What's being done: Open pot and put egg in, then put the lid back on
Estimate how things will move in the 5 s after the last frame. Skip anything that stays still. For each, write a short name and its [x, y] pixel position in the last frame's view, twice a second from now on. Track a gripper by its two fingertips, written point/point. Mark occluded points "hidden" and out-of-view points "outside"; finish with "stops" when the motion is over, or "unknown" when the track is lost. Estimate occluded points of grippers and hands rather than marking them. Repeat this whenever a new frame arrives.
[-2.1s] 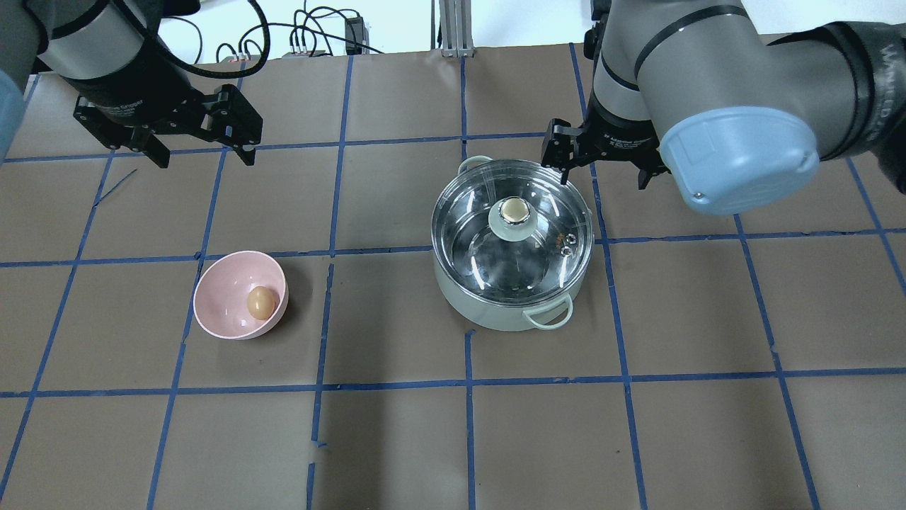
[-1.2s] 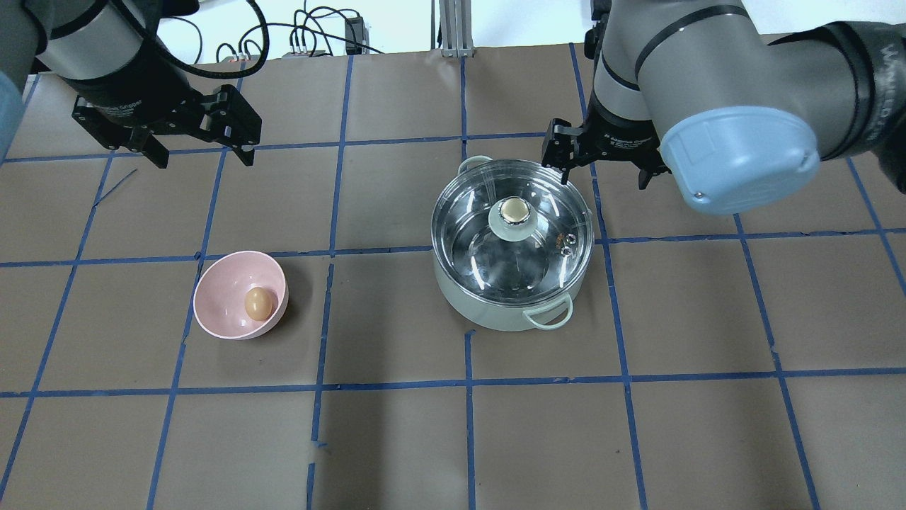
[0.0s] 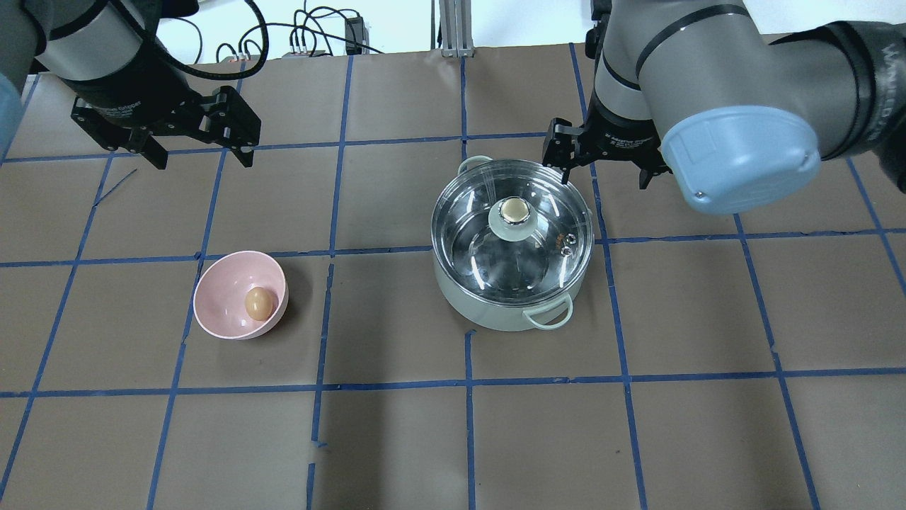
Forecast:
glass pot lid: [512, 231] [512, 231] [512, 231] [512, 231] [512, 231] [512, 231] [518, 220] [529, 200] [563, 171] [647, 157] [689, 162]
robot's left gripper: [168, 163]/[247, 161] [168, 197]/[242, 194] [171, 249]/[231, 248] [213, 273]/[264, 271] [225, 285]/[275, 284] [226, 286]/[275, 285] [220, 289]/[270, 287] [221, 299]/[271, 298] [222, 301]/[271, 302] [224, 306]/[274, 305] [229, 308]/[277, 307]
robot's right gripper: [568, 177]/[640, 182] [564, 170]/[636, 176] [545, 168]/[615, 178] [475, 180]/[539, 190] [479, 207]/[541, 211] [484, 223]/[544, 225] [497, 221]/[528, 221] [517, 190]/[549, 191] [553, 159]/[586, 161] [639, 144]/[673, 144] [686, 150]/[721, 148]

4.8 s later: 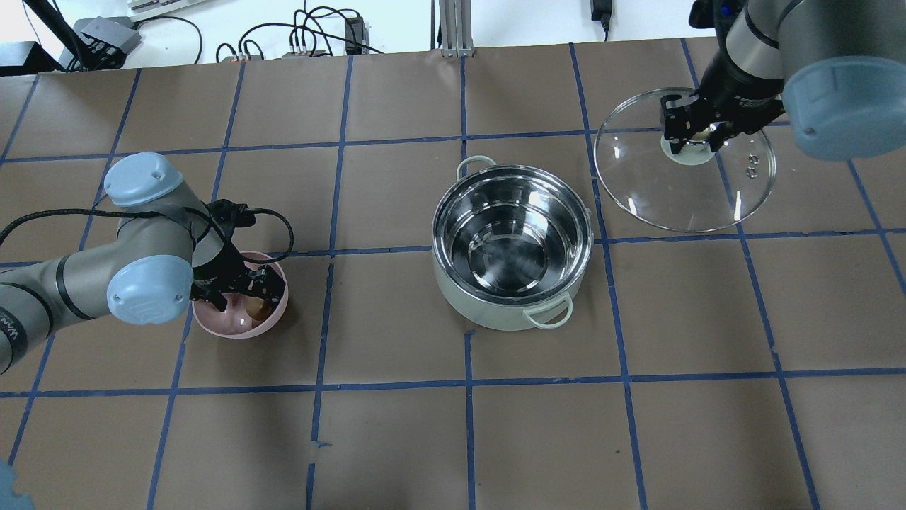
brown egg: [256, 303] [252, 304] [246, 300] [237, 273] [236, 239] [284, 201] [395, 188] [446, 206] [462, 225] [467, 241] [466, 241]
robot's left gripper: [228, 308]/[276, 306] [234, 309]/[275, 308] [243, 308]/[267, 308] [237, 293]/[262, 293] [219, 239]/[245, 239] [269, 201]/[297, 202] [391, 188]/[421, 191] [439, 207]/[467, 213] [450, 217]/[477, 225] [443, 214]/[489, 226] [400, 185]/[455, 196]

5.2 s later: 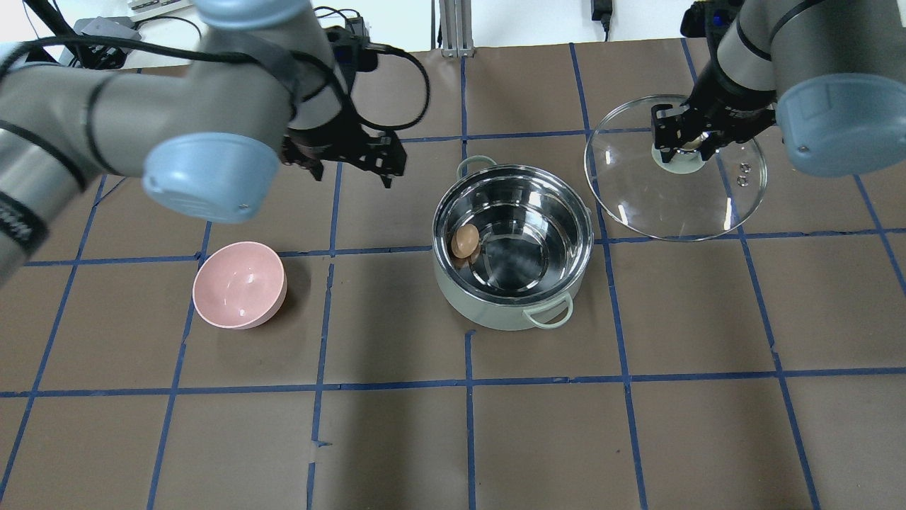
glass pot lid: [675, 167] [569, 188] [541, 205] [521, 222] [514, 229] stops
robot's left gripper: [324, 176]/[388, 182] [189, 184]/[265, 181] [157, 176]/[238, 169] [152, 173]/[230, 166] [143, 175]/[222, 170] [135, 167]/[215, 163] stops
robot's right gripper: [666, 156]/[701, 154] [559, 175]/[594, 178] [503, 195]/[536, 198] [503, 211]/[535, 213] [502, 216]/[534, 218] [502, 219]/[533, 220] [502, 219]/[534, 220] [490, 214]/[546, 217] [507, 155]/[572, 160] [561, 116]/[630, 122] [600, 142]/[673, 144]

